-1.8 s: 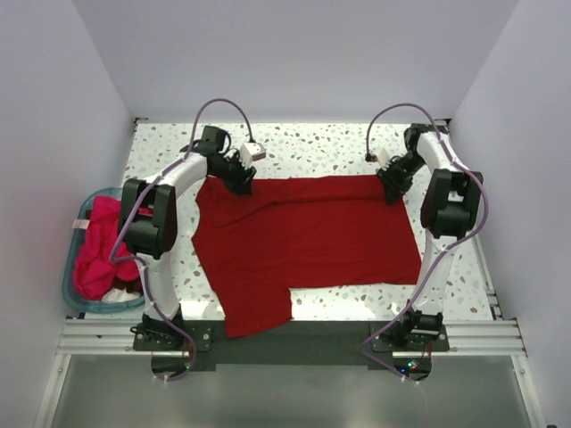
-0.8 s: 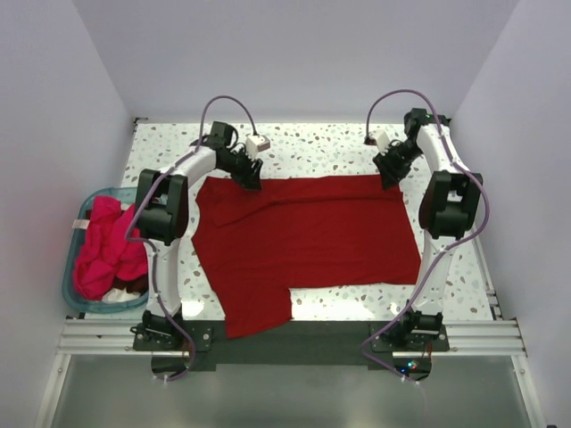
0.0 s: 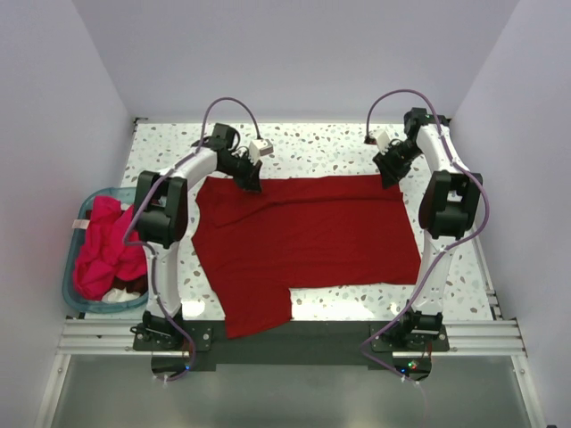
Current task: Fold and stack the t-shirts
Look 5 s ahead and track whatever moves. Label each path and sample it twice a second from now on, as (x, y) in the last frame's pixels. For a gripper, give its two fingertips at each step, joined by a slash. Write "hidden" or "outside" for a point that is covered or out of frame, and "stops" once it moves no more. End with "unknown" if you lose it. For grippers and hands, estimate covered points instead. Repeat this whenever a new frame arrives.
robot's left gripper: (262, 190)/(262, 190) (274, 221)/(274, 221) (238, 198)/(243, 204) (210, 231)/(216, 232) (216, 237)/(222, 236) (221, 241)/(227, 239) (222, 239)/(225, 238) (223, 235)/(223, 235) (231, 239)/(231, 239) stops
robot's right gripper: (383, 188)/(387, 184) (383, 189)/(386, 185) (361, 194)/(366, 188) (290, 205)/(296, 202) (283, 221)/(291, 220) (279, 223)/(288, 223) (276, 224)/(285, 224) (278, 225)/(288, 223) (283, 222)/(293, 220) (284, 222)/(292, 220) (275, 228)/(282, 226)

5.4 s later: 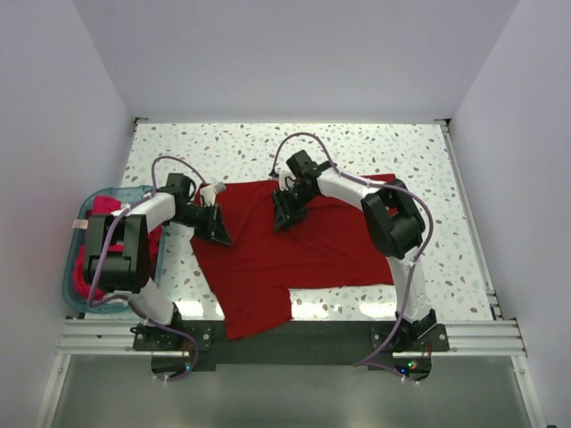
dark red t-shirt: (298, 244) (298, 244) (298, 244) (298, 244) (298, 244) (298, 244) (298, 244) (298, 244) (298, 244) (298, 244) (298, 231)
robot's left gripper: (231, 242)/(231, 242) (231, 242)/(231, 242) (231, 242)/(231, 242) (231, 242)/(231, 242) (230, 239)/(230, 239) (231, 246)/(231, 246) (234, 249)/(234, 249) (236, 252)/(236, 252) (222, 214)/(229, 216) (211, 199)/(218, 200) (208, 183)/(213, 184)
robot's right gripper: (274, 231)/(281, 229) (273, 230)/(278, 229) (276, 231)/(278, 231) (275, 229)/(275, 229) (277, 228)/(277, 228) (283, 230)/(283, 230) (286, 231)/(286, 231) (288, 233)/(288, 233) (300, 212)/(312, 208) (361, 182)/(369, 179) (378, 185)/(385, 182)

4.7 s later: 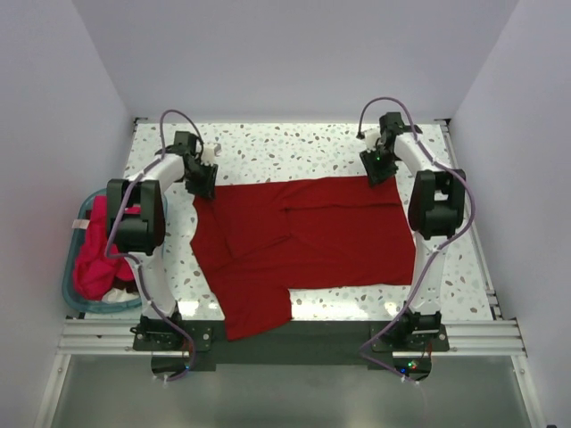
dark red t-shirt: (298, 244) (297, 220) (299, 214) (299, 214) (299, 214) (299, 214) (299, 214) (299, 214) (298, 216) (299, 216) (300, 209)
robot's left gripper: (208, 196)/(214, 198) (212, 168)/(217, 169) (208, 142)/(230, 152) (209, 145)/(227, 169) (228, 237)/(233, 263) (226, 237)/(231, 261) (227, 245)/(231, 265) (231, 263)/(232, 282) (229, 278)/(229, 278) (224, 245)/(224, 245) (233, 208)/(233, 208)
robot's right gripper: (371, 186)/(378, 183) (381, 172)/(387, 168) (372, 159)/(392, 149) (378, 178)/(396, 156) (399, 264)/(402, 250) (404, 258)/(406, 247) (406, 257)/(406, 253) (406, 253)/(406, 253) (405, 257)/(405, 257) (409, 240)/(409, 240) (406, 225)/(406, 225)

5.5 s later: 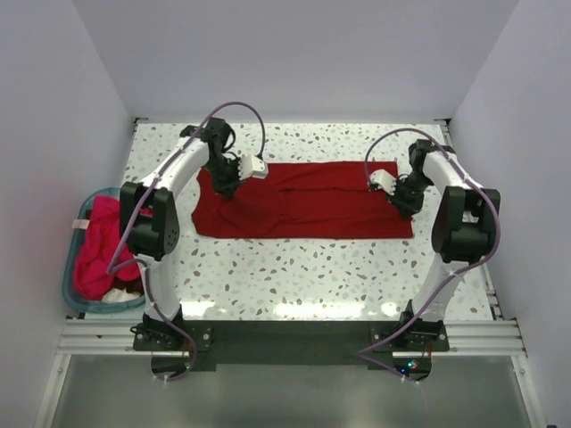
robot's left gripper: (233, 196)/(233, 196) (230, 195)/(230, 195) (229, 191)/(229, 191) (230, 191)/(230, 191) (229, 192)/(229, 192) (215, 180)/(222, 191) (207, 210)/(216, 219) (206, 227)/(209, 230) (213, 219)/(221, 226) (220, 216)/(230, 218) (215, 222)/(225, 222)
robot's right gripper: (404, 217)/(404, 217) (403, 215)/(403, 215) (402, 207)/(402, 207) (402, 205)/(402, 205) (400, 204)/(400, 204) (400, 200)/(405, 191) (398, 217)/(402, 212) (403, 225)/(406, 223) (386, 205)/(390, 201) (287, 224)/(289, 216) (267, 249)/(266, 240)

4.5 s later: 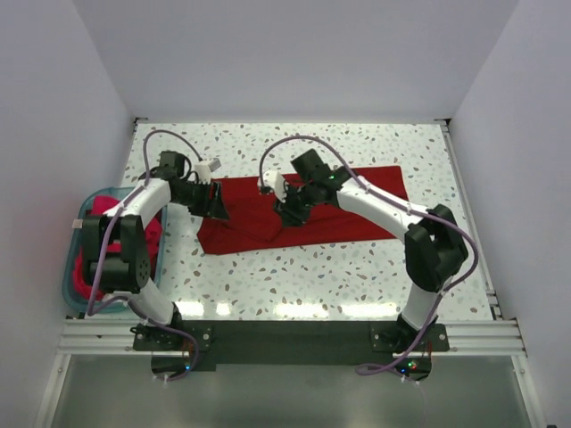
robot's left gripper: (219, 216)/(229, 218) (215, 222)/(225, 222) (215, 225)/(225, 225) (215, 226)/(225, 226) (214, 228)/(223, 227) (215, 219)/(223, 218) (221, 209)/(229, 208) (226, 219)/(234, 217) (229, 220)/(234, 218) (230, 220)/(233, 218) (232, 214)/(232, 214)
robot's right gripper: (283, 226)/(285, 217) (267, 248)/(266, 240) (262, 238)/(262, 231) (266, 243)/(266, 234) (265, 234)/(265, 234) (276, 204)/(276, 204) (275, 196)/(275, 196) (275, 195)/(275, 195) stops

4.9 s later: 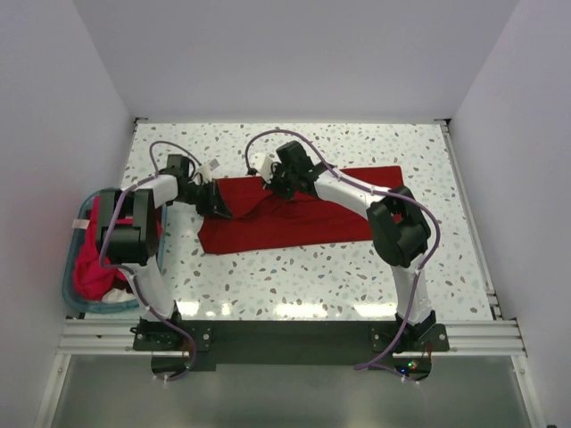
dark red t-shirt: (306, 210) (306, 210) (306, 210) (306, 210) (306, 208) (303, 207) (297, 213) (299, 227) (294, 226) (287, 219) (281, 213)
robot's left gripper: (231, 215)/(232, 215) (232, 202)/(232, 202) (232, 191)/(236, 189) (225, 186)/(232, 187) (231, 219)/(236, 222) (230, 172)/(235, 174) (223, 135)/(239, 144) (225, 160)/(239, 165) (238, 188)/(249, 192) (248, 178)/(256, 181) (250, 161)/(262, 167)
robot's right gripper: (275, 192)/(275, 192) (280, 187)/(280, 187) (285, 193)/(288, 186) (305, 186)/(312, 175) (359, 173)/(364, 169) (371, 213)/(372, 211) (352, 232)/(353, 230) (349, 252)/(350, 251) (312, 284)/(312, 283) (312, 193)/(313, 192) (309, 175)/(310, 173)

